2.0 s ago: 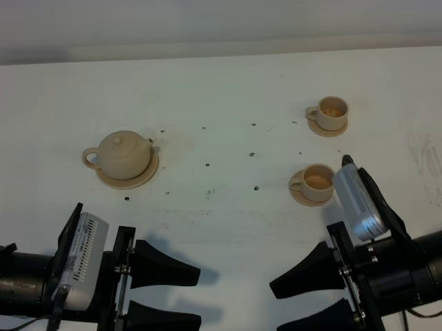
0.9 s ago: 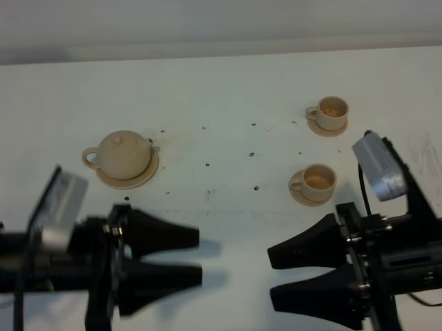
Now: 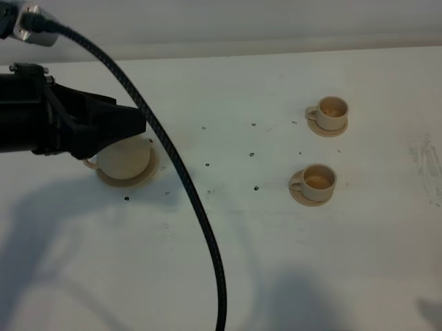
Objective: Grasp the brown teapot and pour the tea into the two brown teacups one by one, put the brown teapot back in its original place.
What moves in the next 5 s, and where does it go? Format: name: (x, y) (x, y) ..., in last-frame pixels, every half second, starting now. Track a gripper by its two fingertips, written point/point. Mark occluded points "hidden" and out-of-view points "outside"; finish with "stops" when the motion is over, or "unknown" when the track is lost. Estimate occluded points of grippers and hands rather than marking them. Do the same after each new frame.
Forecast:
left gripper: (116, 105)/(146, 121) (146, 96)/(158, 99) (194, 90)/(211, 97) (216, 88)/(229, 111) (213, 88)/(224, 112) (205, 87)/(211, 109) (198, 112)/(193, 134) (154, 130)/(145, 149) (93, 143)/(85, 162) (86, 147)/(76, 164) (98, 146)/(89, 162)

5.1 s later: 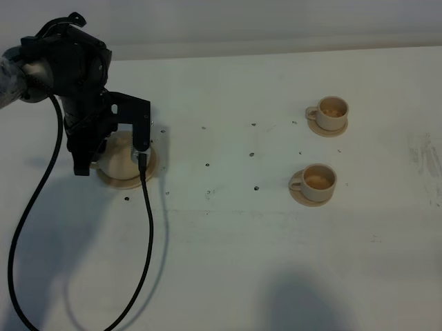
brown teapot: (122, 155) (123, 155) (124, 154) (130, 136) (210, 113) (253, 136) (268, 146) (280, 150) (286, 148) (289, 148) hidden
left gripper: (99, 146)/(91, 162) (99, 151)/(93, 161) (97, 152)/(95, 157) (103, 136)/(100, 141) (182, 110)/(179, 115) (227, 130)/(224, 135) (243, 137)/(240, 141) (257, 136)/(254, 141) (266, 131)/(263, 136) (272, 128)/(269, 133) (276, 125)/(273, 130)

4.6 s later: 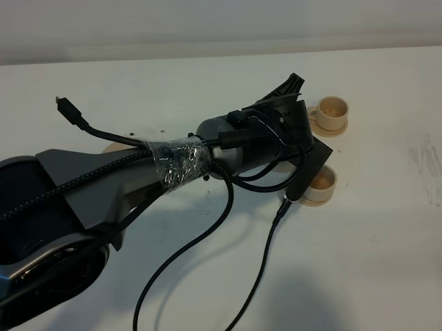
left gripper: (273, 128)/(270, 132) (277, 125)/(274, 130) (281, 123)/(279, 128) (283, 123)/(281, 128) (287, 124)/(284, 129) (292, 126)/(290, 131) (295, 124)/(292, 128) (298, 121)/(296, 126) (300, 120)/(297, 125) (295, 124)/(292, 129) (286, 130)/(284, 135)

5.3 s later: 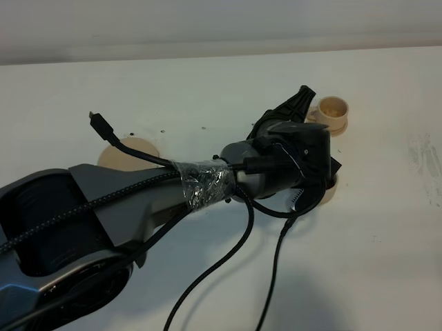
brown teapot: hidden (276, 155) (254, 152) (263, 124) (275, 104) (288, 94) (294, 89) (298, 85) (303, 80) (310, 78) (311, 78)
left gripper: (281, 134)/(278, 139) (250, 146)/(249, 151) (227, 151)/(227, 157) (236, 124)/(236, 129) (248, 99)/(248, 104) (263, 83)/(263, 89) (271, 76)/(271, 81) (276, 70)/(275, 75) (282, 64)/(281, 69) (292, 59)/(290, 64) (294, 59)/(292, 65)

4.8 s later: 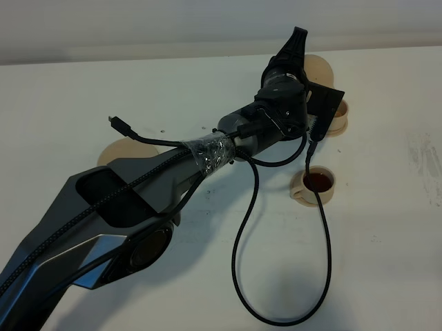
brown teapot: (311, 79) (311, 78) (311, 76) (312, 75) (313, 73) (314, 72) (315, 71) (315, 69) (316, 68) stops
left gripper: (294, 59)/(292, 65) (294, 59)/(292, 64) (294, 57)/(293, 62) (296, 55)/(295, 60) (298, 53)/(296, 58) (300, 51)/(298, 56) (301, 50)/(299, 55) (302, 49)/(299, 54) (303, 48)/(301, 52) stops

